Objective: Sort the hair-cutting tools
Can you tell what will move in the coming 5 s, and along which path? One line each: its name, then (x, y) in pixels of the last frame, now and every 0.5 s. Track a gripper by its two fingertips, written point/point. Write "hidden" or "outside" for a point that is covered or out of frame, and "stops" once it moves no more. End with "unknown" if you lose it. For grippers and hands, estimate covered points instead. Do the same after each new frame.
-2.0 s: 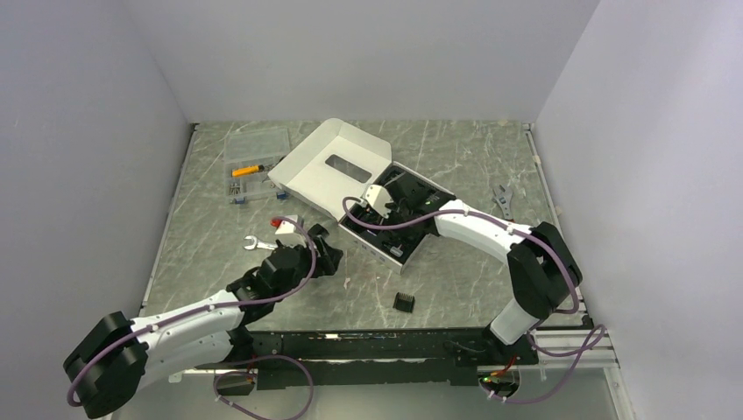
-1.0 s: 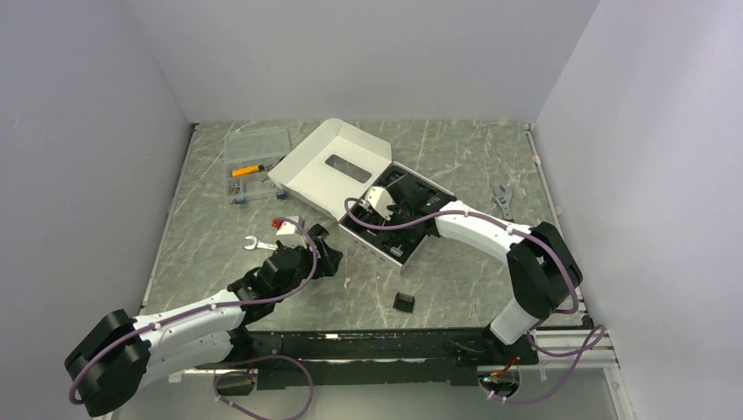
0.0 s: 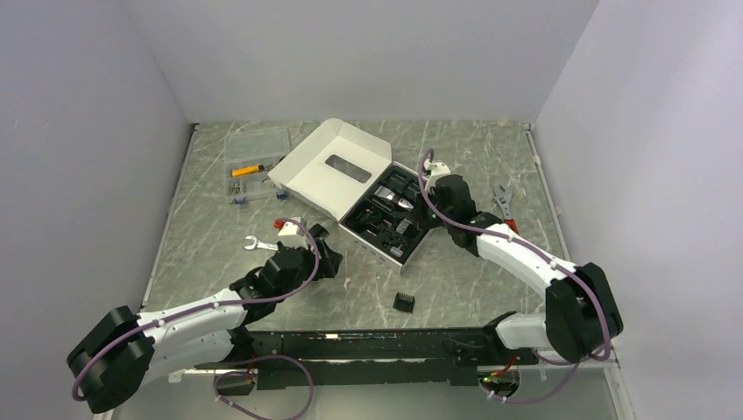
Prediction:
white hair clipper kit box with black tray: (362, 193) (362, 193) (362, 193) (362, 192) (362, 190) (377, 186) (386, 190) stops
robot's left gripper: (316, 255)/(340, 255) (316, 256)/(340, 255) (317, 256)/(342, 256) (326, 244)/(352, 244) (340, 236)/(367, 236) (346, 221)/(372, 222) (339, 208)/(366, 207) (314, 214)/(343, 208) (283, 236)/(308, 221) (301, 239)/(323, 220) (305, 236)/(325, 218)
robot's right gripper: (409, 214)/(410, 214) (403, 221)/(403, 221) (409, 213)/(410, 213) (438, 178)/(463, 189) (427, 190)/(449, 198) (437, 215)/(453, 223) (416, 242)/(436, 249) (422, 234)/(445, 242) (423, 232)/(445, 238) stops

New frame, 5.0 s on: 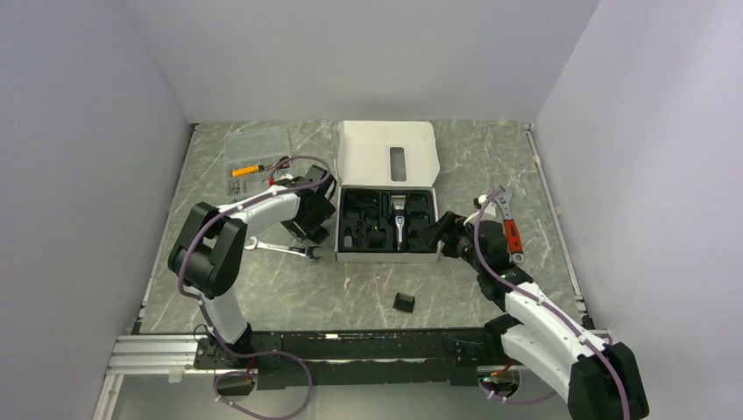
black clipper comb guard: (318, 233) (318, 233) (315, 232) (329, 228) (354, 222) (377, 221) (382, 224) (389, 229) (394, 242) (387, 263) (386, 271)
robot's left gripper: (305, 236)/(325, 218) (305, 237)/(320, 223) (305, 237)/(315, 226) (299, 229)/(310, 219) (353, 225)/(365, 219) (371, 224)/(383, 217) (374, 225)/(386, 219) (376, 225)/(388, 219) (334, 215)/(351, 206) (368, 223)/(366, 227) (374, 246)/(373, 258)
robot's right gripper: (419, 230)/(440, 235) (420, 230)/(440, 235) (421, 228)/(441, 234) (422, 229)/(443, 234) (397, 230)/(412, 228) (386, 234)/(398, 232) (383, 232)/(392, 230) (383, 229)/(384, 229) (397, 233)/(399, 232) (387, 276)/(386, 275) (388, 278)/(387, 276)

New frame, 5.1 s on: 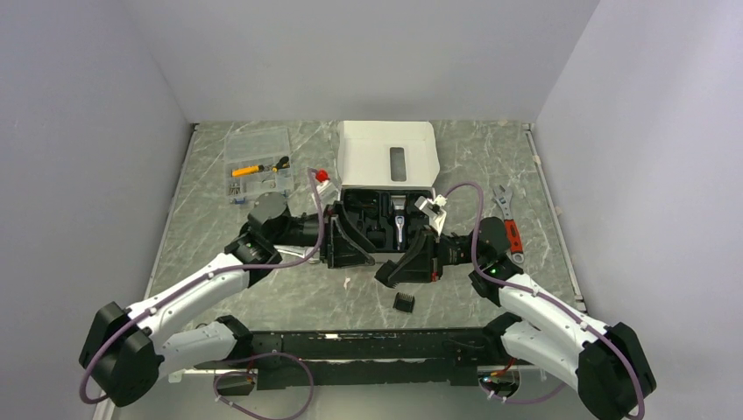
black clipper comb guard: (385, 274) (385, 274) (385, 275) (384, 264) (379, 232) (375, 199) (397, 187) (405, 196) stops
robot's left gripper: (375, 249)/(374, 260) (377, 267)/(378, 274) (383, 267)/(383, 272) (385, 273)/(385, 273) (369, 246)/(369, 246) (358, 205)/(358, 205) (397, 186)/(397, 186) (411, 195)/(411, 195) (411, 199)/(411, 199) (414, 200)/(416, 199) (409, 202)/(419, 196)
robot's right gripper: (388, 278)/(387, 276) (388, 278)/(387, 276) (389, 280)/(388, 277) (389, 282)/(388, 278) (400, 251)/(407, 238) (431, 229)/(447, 236) (441, 230)/(455, 237) (440, 234)/(457, 242) stops

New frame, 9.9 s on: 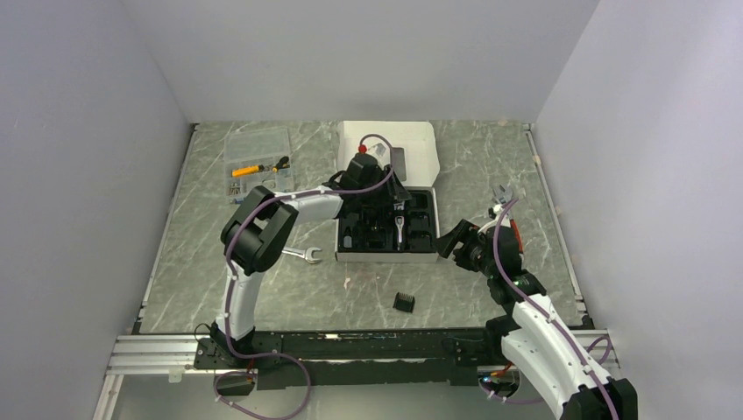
robot's left gripper: (401, 199)/(410, 197) (405, 200)/(412, 198) (410, 201)/(412, 200) (414, 198)/(414, 198) (416, 198)/(416, 198) (411, 195)/(411, 195) (415, 198)/(415, 198) (410, 198)/(419, 196) (407, 197)/(410, 197) (420, 191)/(420, 191) (420, 199)/(420, 199)

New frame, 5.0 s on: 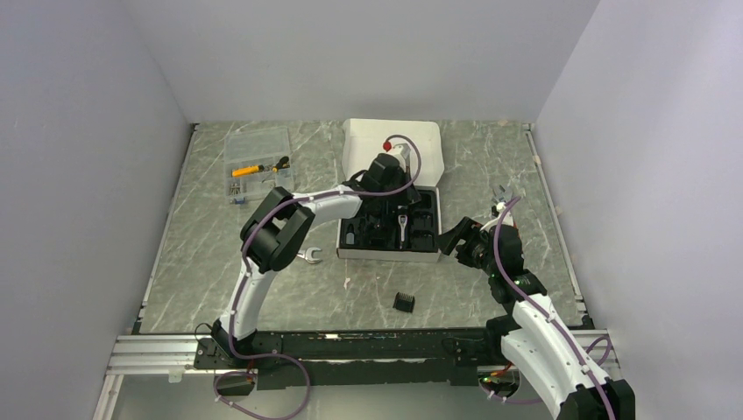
robot's left gripper: (420, 199)/(420, 199) (419, 198)/(419, 198) (418, 198)/(418, 198) (410, 201)/(415, 202) (409, 189)/(420, 188) (403, 198)/(413, 196) (408, 199)/(415, 198) (413, 200)/(418, 199) (415, 200)/(417, 200) (419, 199)/(421, 198) (421, 198)/(421, 198)

